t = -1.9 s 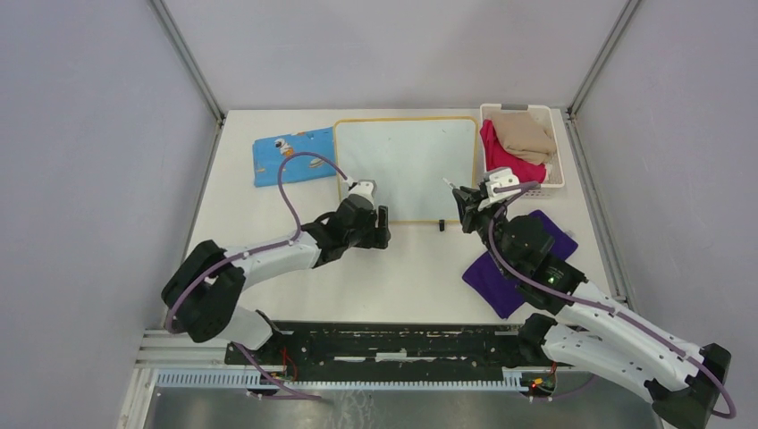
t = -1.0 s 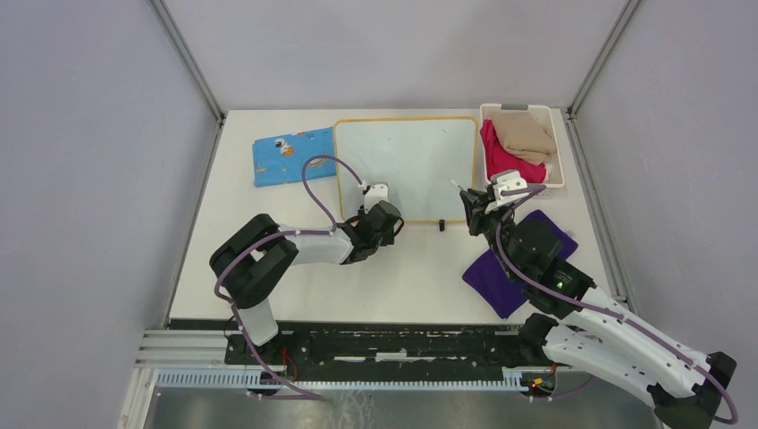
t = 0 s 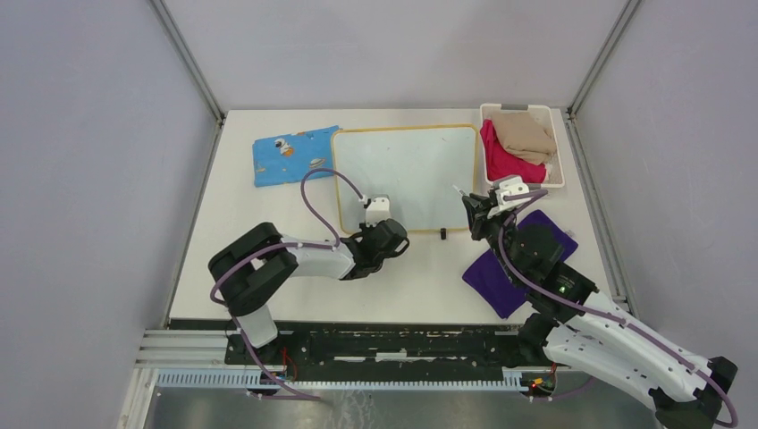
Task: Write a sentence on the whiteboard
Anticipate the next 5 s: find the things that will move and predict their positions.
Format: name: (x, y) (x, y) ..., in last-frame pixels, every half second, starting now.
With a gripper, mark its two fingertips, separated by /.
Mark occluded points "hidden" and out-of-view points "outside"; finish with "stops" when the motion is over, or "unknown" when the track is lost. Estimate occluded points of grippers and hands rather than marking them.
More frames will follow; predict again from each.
yellow-framed whiteboard: (405, 179) (406, 195) stops
white marker pen: (464, 196) (464, 201) (462, 201) (457, 200) (448, 200) (441, 200) (443, 199) (435, 200) (423, 205) (414, 204) (403, 205)
robot's left gripper: (384, 238)/(388, 238) (385, 257)/(389, 257) (374, 265)/(396, 266) (326, 214)/(363, 212) (272, 184)/(306, 172) (265, 164)/(297, 150) (288, 182)/(311, 169) (320, 172)/(337, 169) (340, 187)/(346, 190) (345, 193)/(346, 194) (354, 201)/(355, 201)
robot's right gripper: (465, 195)/(468, 194) (465, 200)/(468, 199) (462, 204)/(465, 203) (459, 199)/(462, 197) (447, 199)/(450, 197) (440, 198)/(443, 196) (443, 198)/(446, 195) (435, 202)/(437, 200) (425, 205)/(428, 203) (418, 203)/(420, 201) (402, 204)/(404, 201)

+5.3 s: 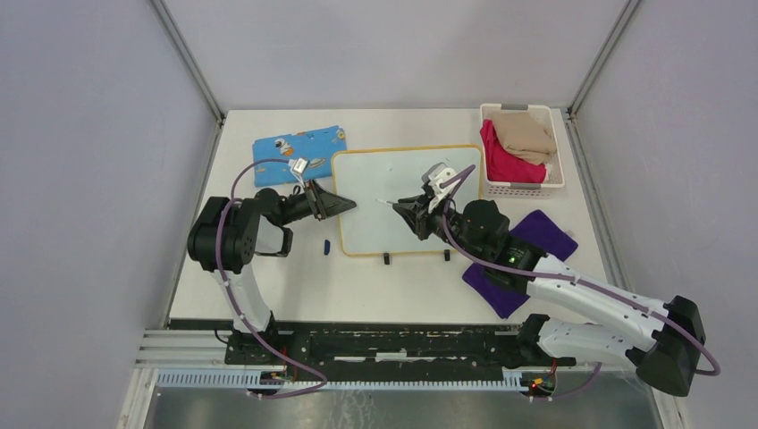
white marker pen: (396, 205) (396, 204) (393, 196) (385, 196) (377, 190) (370, 189) (364, 187) (360, 184) (359, 185) (383, 184) (377, 191)
robot's right gripper: (395, 203)/(397, 201) (396, 202)/(398, 200) (394, 194)/(397, 192) (384, 193)/(387, 191) (373, 185)/(376, 183) (368, 185)/(371, 183) (363, 183)/(365, 181) (359, 181)/(362, 179) (362, 181)/(364, 180) (386, 179)/(389, 178) (376, 186)/(379, 185)

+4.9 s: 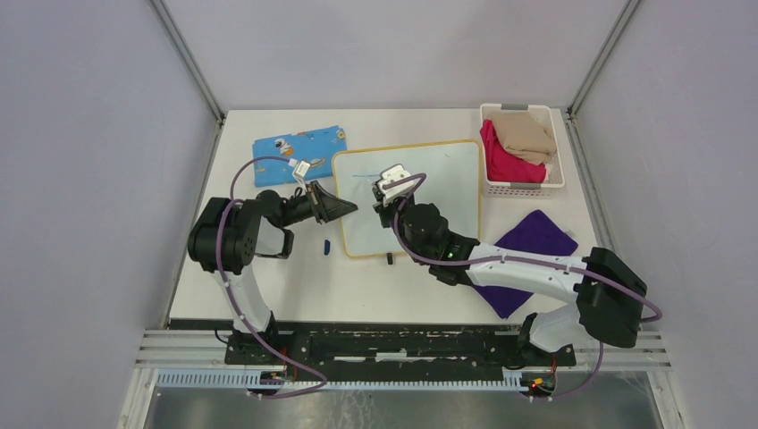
robot's right gripper: (376, 186)/(379, 185) (372, 187)/(375, 185) (373, 188)/(376, 187) (378, 201)/(381, 199) (385, 200)/(388, 198) stops

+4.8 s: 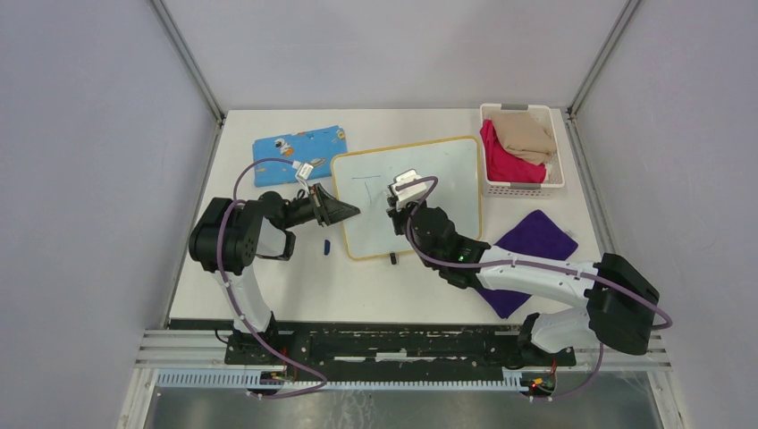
white marker pen: (390, 198) (387, 197) (391, 198) (393, 198) (389, 196) (392, 194) (401, 192) (403, 196) stops
robot's right gripper: (391, 197)/(394, 196) (388, 198)/(391, 196) (394, 201)/(397, 200) (394, 197)/(397, 196) (389, 195)/(392, 194) (396, 192)/(399, 191) (401, 188)/(404, 187) (403, 193)/(406, 191) (409, 198)/(412, 197) (408, 198)/(411, 196) (401, 197)/(404, 196)

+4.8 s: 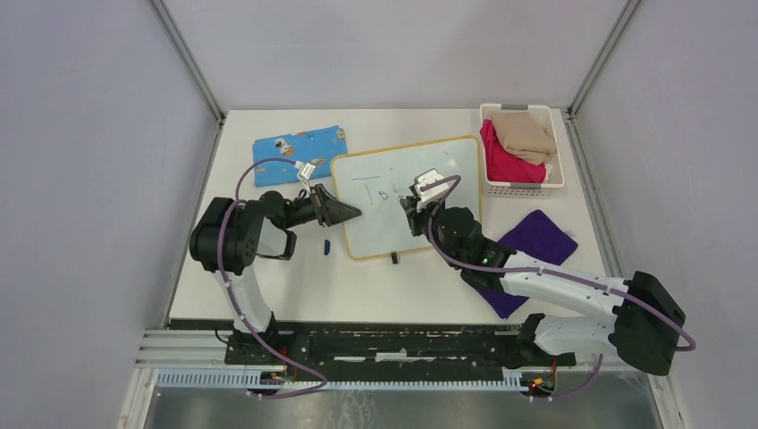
robot's left gripper: (360, 210)/(361, 212) (361, 210)/(361, 212) (361, 211)/(361, 212) (361, 210)/(361, 211) (360, 210)/(362, 214) (335, 193)/(343, 200) (270, 169)/(297, 156) (307, 193)/(333, 189) (336, 211)/(354, 214) (352, 220)/(361, 225) (355, 221)/(361, 225)

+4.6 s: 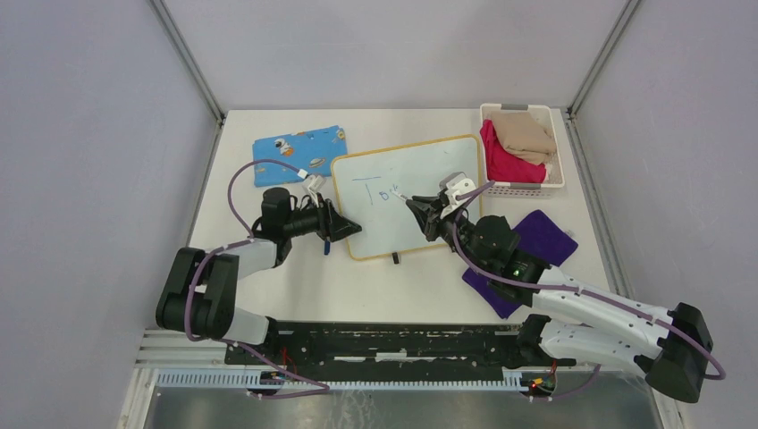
robot's right gripper: (408, 200)/(411, 198) (405, 202)/(408, 200) (403, 203)/(406, 201) (404, 201)/(407, 200) (404, 201)/(407, 199) (404, 201)/(407, 199) (404, 199)/(407, 198) (402, 196)/(405, 194) (403, 194)/(406, 193) (409, 190)/(412, 189) (421, 189)/(424, 187)

